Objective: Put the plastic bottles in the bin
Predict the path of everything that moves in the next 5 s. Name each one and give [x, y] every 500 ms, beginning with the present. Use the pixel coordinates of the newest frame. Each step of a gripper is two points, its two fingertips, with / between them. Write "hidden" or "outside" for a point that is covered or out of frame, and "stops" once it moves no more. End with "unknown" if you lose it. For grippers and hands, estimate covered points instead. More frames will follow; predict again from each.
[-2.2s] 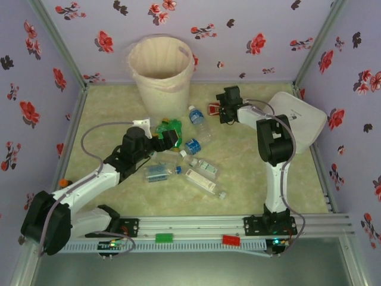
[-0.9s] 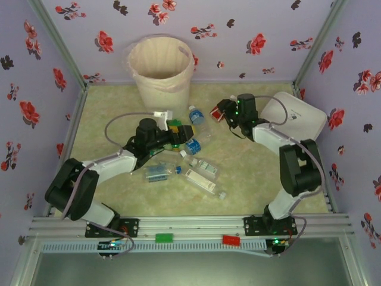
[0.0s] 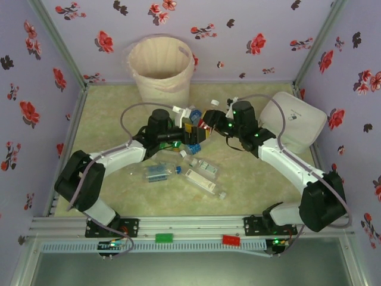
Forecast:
red-label tea bottle: [207, 120] [205, 122] [198, 115] [175, 75] [153, 33] hidden hidden hidden hidden hidden hidden
robot's left gripper: [198, 129]/[209, 133] [201, 131]/[208, 133] [199, 132]/[205, 133] [170, 91]/[178, 92] [145, 46]/[155, 45] [143, 62]/[162, 59] [125, 76]/[147, 75] [118, 146]/[138, 141] [123, 155]/[138, 150] [128, 157]/[141, 152] [128, 158]/[143, 154]
robot's right gripper: [204, 117]/[211, 122] [200, 120]/[207, 125] [196, 112]/[211, 119] [215, 116]/[235, 120] [217, 131]/[237, 134] [216, 129]/[236, 132] [206, 115]/[226, 117] [202, 124]/[221, 127] [201, 126]/[219, 131] [203, 126]/[221, 132] [206, 128]/[224, 133]

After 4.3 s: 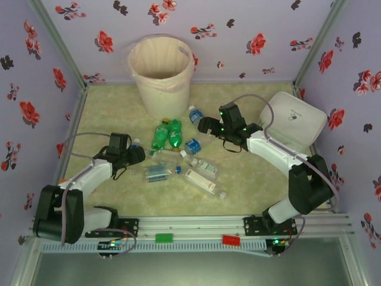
blue-label water bottle: [135, 157] [134, 155] [133, 152] [127, 130] [121, 78] [149, 55] [161, 57] hidden hidden [158, 77] [158, 77]
robot's left gripper: [126, 158]/[141, 153] [128, 159]/[142, 155] [130, 156]/[142, 152] [123, 134]/[135, 130] [117, 82]/[130, 78] [144, 56]/[157, 54] [156, 55]/[169, 53] [149, 53]/[170, 52] [134, 103]/[154, 101] [138, 133]/[153, 126] [152, 134]/[166, 126]
robot's right gripper: [202, 126]/[220, 132] [205, 127]/[223, 133] [208, 129]/[226, 135] [213, 129]/[232, 135] [213, 136]/[231, 141] [214, 136]/[232, 141] [216, 137]/[234, 142] [218, 138]/[238, 140] [201, 131]/[219, 129] [198, 135]/[211, 131] [200, 139]/[212, 135]

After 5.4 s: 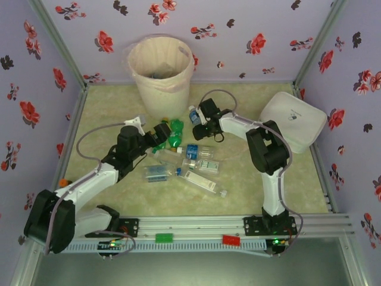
blue-label water bottle: [198, 122] [206, 117] [215, 116] [218, 119] [211, 118] [199, 113] [186, 95] [171, 66] [160, 49] [165, 75] [165, 75]
robot's left gripper: [155, 133]/[169, 126] [159, 136]/[173, 129] [182, 124]/[196, 119] [197, 121]/[212, 120] [204, 118]/[219, 117] [204, 116]/[213, 115] [182, 85]/[190, 84] [152, 40]/[162, 39] [155, 49]/[168, 46] [149, 53]/[168, 51] [140, 91]/[156, 87]
robot's right gripper: [198, 135]/[209, 131] [203, 134]/[212, 131] [213, 134]/[222, 132] [212, 139]/[221, 138] [205, 137]/[212, 135] [196, 139]/[205, 136] [197, 136]/[212, 132] [196, 137]/[213, 134] [201, 136]/[218, 134] [201, 138]/[220, 135] [200, 154]/[217, 147]

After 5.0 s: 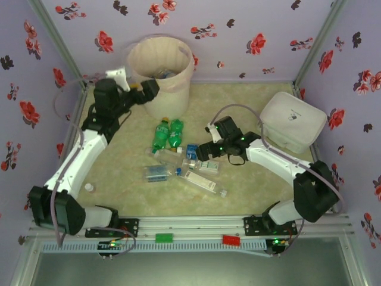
blue-label water bottle: [196, 151] [198, 149] [199, 147] [201, 143] [205, 129] [204, 129] [199, 130] [196, 131] [189, 108] [167, 52] [164, 55]
robot's left gripper: [139, 85]/[156, 81] [144, 140]/[157, 131] [153, 141]/[165, 132] [156, 143]/[168, 134] [169, 138]/[182, 131] [185, 126]/[197, 122] [191, 128]/[203, 125] [195, 126]/[201, 123] [188, 109]/[194, 107] [162, 45]/[171, 43] [158, 40]/[168, 38]
robot's right gripper: [200, 153]/[217, 146] [196, 155]/[211, 145] [196, 156]/[210, 146] [201, 154]/[212, 147] [203, 139]/[212, 134] [198, 138]/[207, 134] [192, 140]/[201, 136] [189, 141]/[197, 137] [189, 142]/[205, 134] [204, 150]/[223, 143] [210, 153]/[229, 146]

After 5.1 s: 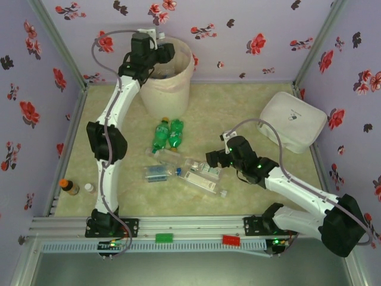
blue-label water bottle: [165, 58] [176, 70] stops
clear bottle with green-and-white label: [205, 169] [205, 169] [205, 169] [205, 169] [204, 166] [203, 164] [202, 158] [201, 150] [195, 136] [188, 127] [186, 126]
robot's left gripper: [158, 48]/[170, 47] [151, 49]/[171, 46] [154, 103]/[169, 100] [168, 139]/[182, 133] [170, 135]/[183, 129] [170, 136]/[184, 130] [171, 136]/[184, 130] [173, 136]/[185, 129] [183, 137]/[192, 129] [188, 135]/[196, 127] [186, 128]/[193, 124]
robot's right gripper: [210, 153]/[230, 147] [211, 156]/[231, 149] [206, 163]/[223, 154] [204, 167]/[220, 158] [202, 169]/[217, 161] [202, 171]/[220, 163] [203, 172]/[219, 165] [205, 167]/[215, 162] [196, 150]/[207, 146] [187, 147]/[196, 143] [183, 147]/[199, 141]

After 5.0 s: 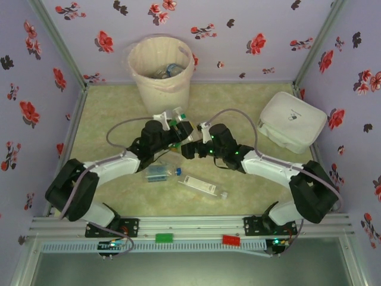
clear bottle with green-and-white label: [186, 126] [161, 74] [159, 41] [155, 69] stops
clear bottle with long white label: [203, 186] [203, 186] [203, 186] [203, 186] [203, 186] [203, 186] [200, 186] [200, 164] [210, 142] [211, 139] [213, 139]
robot's left gripper: [186, 129]/[193, 125] [160, 75]/[169, 73] [157, 43]/[167, 42] [154, 53]/[173, 51] [143, 81]/[162, 81] [136, 128]/[153, 123] [139, 129]/[154, 122] [146, 131]/[161, 126] [179, 142]/[195, 145] [200, 143]/[215, 148] [211, 144]/[218, 148]
robot's right gripper: [183, 147]/[199, 141] [195, 139]/[215, 135] [203, 144]/[223, 141] [207, 150]/[227, 147] [189, 170]/[207, 160] [184, 192]/[199, 176] [188, 188]/[194, 180] [189, 151]/[198, 148] [209, 126]/[217, 129] [213, 126]/[219, 130] [213, 126]/[221, 132]

